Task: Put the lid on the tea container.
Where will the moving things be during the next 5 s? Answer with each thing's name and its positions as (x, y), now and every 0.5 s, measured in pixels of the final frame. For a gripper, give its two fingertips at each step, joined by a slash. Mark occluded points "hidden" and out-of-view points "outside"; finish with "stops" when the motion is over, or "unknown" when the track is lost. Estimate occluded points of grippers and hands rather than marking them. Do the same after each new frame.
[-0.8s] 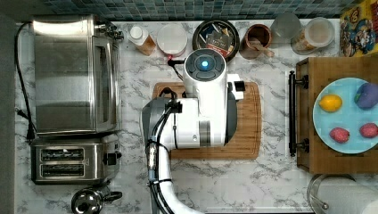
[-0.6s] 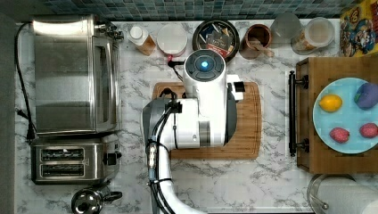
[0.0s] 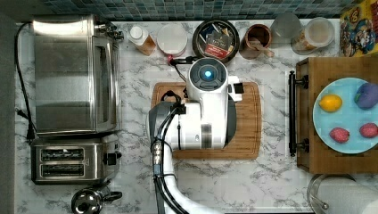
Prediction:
gripper: (209, 108)/(199, 100) (210, 99)/(200, 90) (212, 98)/(202, 90) (213, 86)/(203, 78) (220, 54)/(208, 44) (227, 40)/(215, 30) (229, 32)/(218, 23) (226, 42)/(216, 34) (226, 36)/(216, 28) (231, 33)/(220, 25) (225, 34)/(214, 26)

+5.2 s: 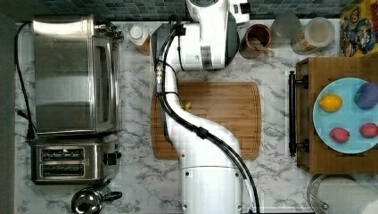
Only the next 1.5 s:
gripper: (223, 39)/(212, 31) (226, 43)/(206, 29) (228, 38)/(206, 21) (228, 37)/(206, 20)

